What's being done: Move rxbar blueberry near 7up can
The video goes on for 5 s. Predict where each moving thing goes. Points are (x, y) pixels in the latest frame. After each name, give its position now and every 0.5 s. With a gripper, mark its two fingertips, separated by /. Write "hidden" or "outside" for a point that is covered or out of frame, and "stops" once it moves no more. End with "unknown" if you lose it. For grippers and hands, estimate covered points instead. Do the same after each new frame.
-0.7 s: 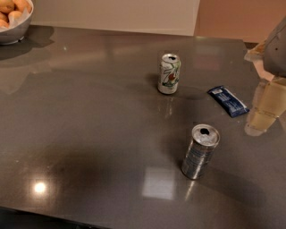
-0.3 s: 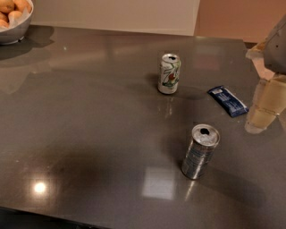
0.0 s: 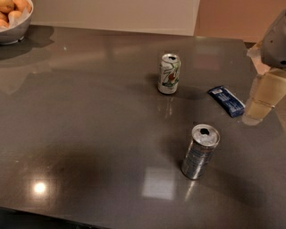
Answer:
blue RXBAR snack bar: (228, 102) (228, 102) (228, 102) (228, 102) (228, 102) (228, 102) (228, 102) (226, 99) (223, 97) (216, 94) (203, 95)
robot gripper: (250, 122)/(249, 54) (242, 114)/(251, 59) (235, 110)/(250, 66) (229, 109)/(248, 75) (223, 110)/(246, 83) (219, 111)/(244, 89) (217, 110)/(242, 92) (217, 106)/(236, 91) (217, 102)/(229, 90) (212, 98)/(219, 89) (200, 99)/(208, 90)

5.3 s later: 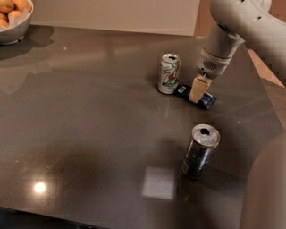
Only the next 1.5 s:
robot gripper: (194, 101)/(201, 92) (191, 101)/(199, 91) (188, 102)/(197, 91) (187, 103)/(196, 91)

